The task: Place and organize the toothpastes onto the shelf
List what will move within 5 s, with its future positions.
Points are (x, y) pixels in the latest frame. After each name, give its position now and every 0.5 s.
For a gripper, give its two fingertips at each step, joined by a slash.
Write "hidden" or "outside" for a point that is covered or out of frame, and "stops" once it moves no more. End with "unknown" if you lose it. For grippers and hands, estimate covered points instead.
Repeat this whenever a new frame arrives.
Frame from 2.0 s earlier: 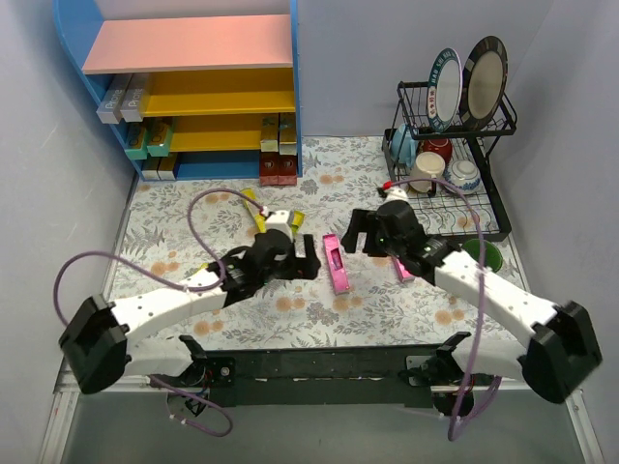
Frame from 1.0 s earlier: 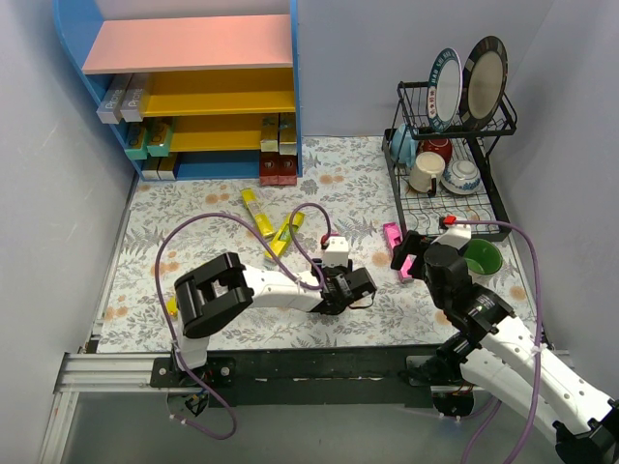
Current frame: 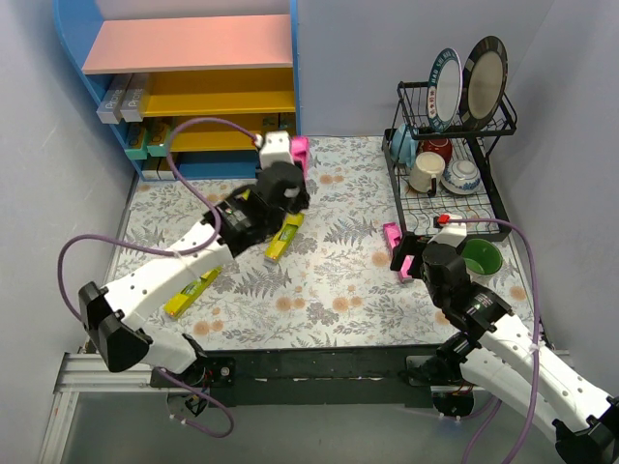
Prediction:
pink toothpaste box: (299, 167) (271, 107) (264, 91) hidden (286, 91) stops
pink toothpaste box: (399, 252) (399, 252) (399, 252) (399, 252) (399, 252) (399, 252) hidden hidden (355, 251) stops
robot's left gripper: (287, 189)/(302, 188) (255, 123)/(269, 122) (259, 103)/(273, 102) (277, 99)/(295, 97) (277, 97)/(304, 97) (241, 112)/(278, 112) (224, 207)/(258, 205) (226, 212)/(259, 209) (243, 225)/(274, 224) (300, 258)/(331, 267) (330, 263)/(357, 278)
robot's right gripper: (396, 248)/(429, 252) (398, 248)/(432, 250) (398, 247)/(433, 248) (397, 247)/(432, 249) (391, 252)/(425, 252) (393, 264)/(426, 264) (392, 274)/(414, 274) (363, 276)/(378, 275) (325, 281)/(349, 279) (359, 249)/(391, 251) (396, 250)/(430, 257)

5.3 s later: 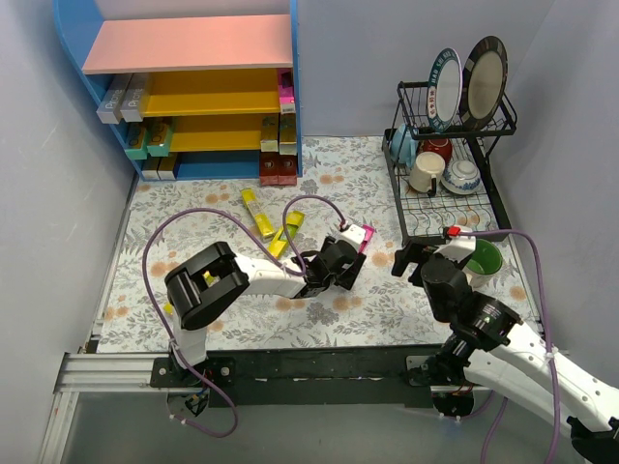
pink toothpaste box: (354, 251) (347, 240) (284, 163) (262, 123) (250, 91) (262, 90) (269, 91) stops
robot's left gripper: (335, 263)/(352, 273) (329, 258)/(341, 263) (274, 194)/(288, 194) (237, 131)/(251, 128) (243, 119)/(257, 117) (252, 101)/(268, 99) (261, 92)/(276, 90) (265, 92)/(285, 90) (250, 107)/(282, 108) (242, 189)/(274, 196) (252, 249)/(283, 257)
robot's right gripper: (398, 252)/(431, 259) (397, 254)/(430, 260) (395, 253)/(429, 258) (397, 252)/(431, 256) (396, 252)/(431, 256) (393, 252)/(428, 255) (392, 252)/(426, 255) (391, 253)/(425, 255) (389, 254)/(424, 255) (385, 252)/(419, 252) (378, 255)/(411, 252)

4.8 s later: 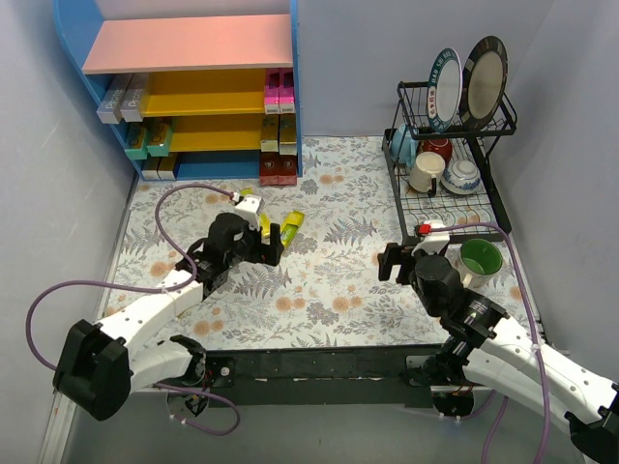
yellow toothpaste box: (284, 236) (284, 236) (286, 237) (288, 239) (283, 184) (271, 87) (254, 33) (257, 31) (271, 38) (278, 37) (279, 35)
robot's left gripper: (252, 238)/(283, 246) (254, 255)/(284, 262) (265, 250)/(289, 258) (287, 258)/(299, 261) (276, 242)/(289, 243) (263, 125)/(280, 124) (251, 62)/(266, 61) (249, 55)/(271, 53) (264, 49)/(281, 47) (272, 51)/(287, 49) (266, 50)/(289, 46)

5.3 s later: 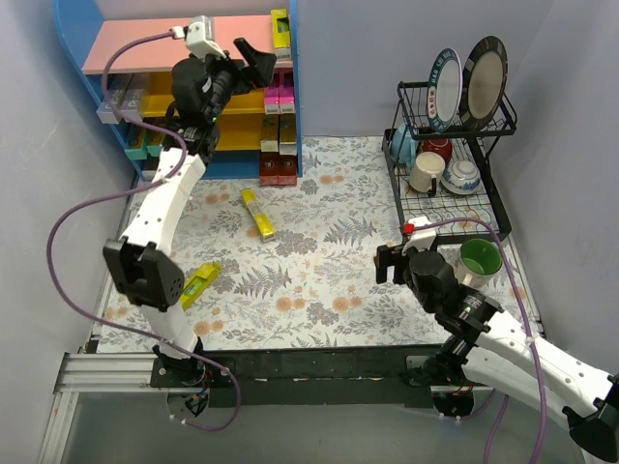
yellow toothpaste box: (257, 214) (257, 214) (257, 214) (264, 223) (271, 233) (300, 253) (307, 264) (310, 263) (325, 253) (340, 243) (353, 238)
robot's left gripper: (243, 61)/(274, 54) (195, 169)/(229, 159) (177, 228)/(210, 213) (173, 226)/(206, 210) (179, 225)/(213, 211) (182, 224)/(216, 211) (183, 224)/(217, 211) (190, 223)/(223, 213) (227, 224)/(257, 225) (292, 247)/(313, 258) (317, 257)/(341, 267)
robot's right gripper: (375, 257)/(408, 249) (338, 257)/(364, 244) (279, 238)/(301, 224) (251, 231)/(271, 219) (274, 247)/(286, 241) (310, 287)/(327, 276) (291, 269)/(310, 255) (286, 257)/(296, 249) (307, 252)/(316, 249) (335, 220)/(341, 222) (352, 208)/(355, 211)

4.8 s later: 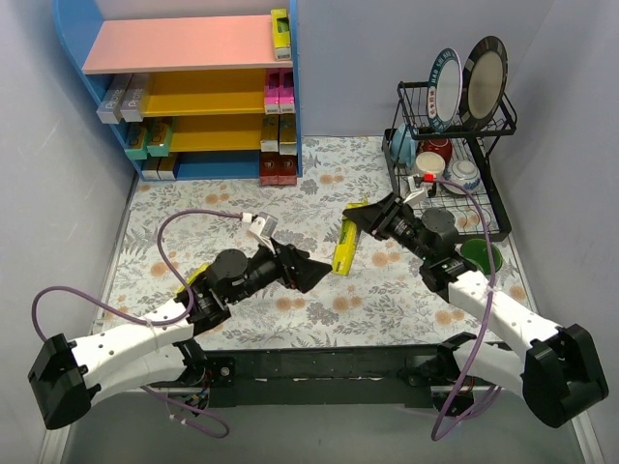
yellow toothpaste box: (348, 238) (354, 238) (355, 238) (354, 238) (352, 239) (349, 242) (345, 243) (319, 197) (273, 105) (249, 22) (250, 30)
robot's left gripper: (309, 254)/(332, 265) (323, 255)/(346, 263) (334, 258)/(348, 263) (342, 264)/(350, 267) (340, 265)/(346, 267) (341, 267)/(346, 269) (341, 270)/(345, 272) (322, 245)/(330, 247) (266, 137)/(278, 136) (244, 49)/(256, 47) (237, 51)/(254, 48)
robot's right gripper: (345, 210)/(350, 212) (354, 208)/(357, 210) (355, 207)/(357, 210) (353, 206)/(354, 208) (349, 208)/(349, 208) (346, 212)/(345, 211) (345, 214)/(343, 213) (352, 218)/(360, 213) (375, 215)/(398, 208) (377, 226)/(404, 218) (377, 228)/(404, 220)

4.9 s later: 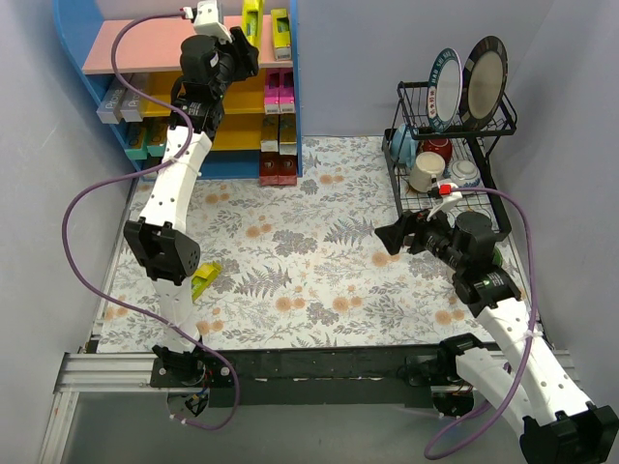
yellow toothpaste box: (251, 25) (255, 39) (266, 37) (262, 38) stops
yellow toothpaste box: (192, 289) (192, 289) (192, 289) (192, 289) (192, 289) (192, 289) (192, 289) (192, 289) (192, 289) (206, 276) (232, 249)
robot's left gripper: (238, 52)/(255, 49) (241, 46)/(255, 44) (262, 43)/(276, 41) (259, 40)/(285, 38) (241, 44)/(276, 40) (203, 45)/(241, 35) (218, 104)/(250, 88) (192, 234)/(226, 220) (197, 281)/(226, 260) (207, 277)/(234, 258) (272, 228)/(296, 212)
robot's right gripper: (377, 228)/(404, 220) (377, 229)/(404, 221) (377, 229)/(404, 221) (377, 231)/(403, 223) (376, 235)/(403, 225) (378, 237)/(403, 227) (375, 242)/(400, 232) (368, 250)/(389, 239) stops

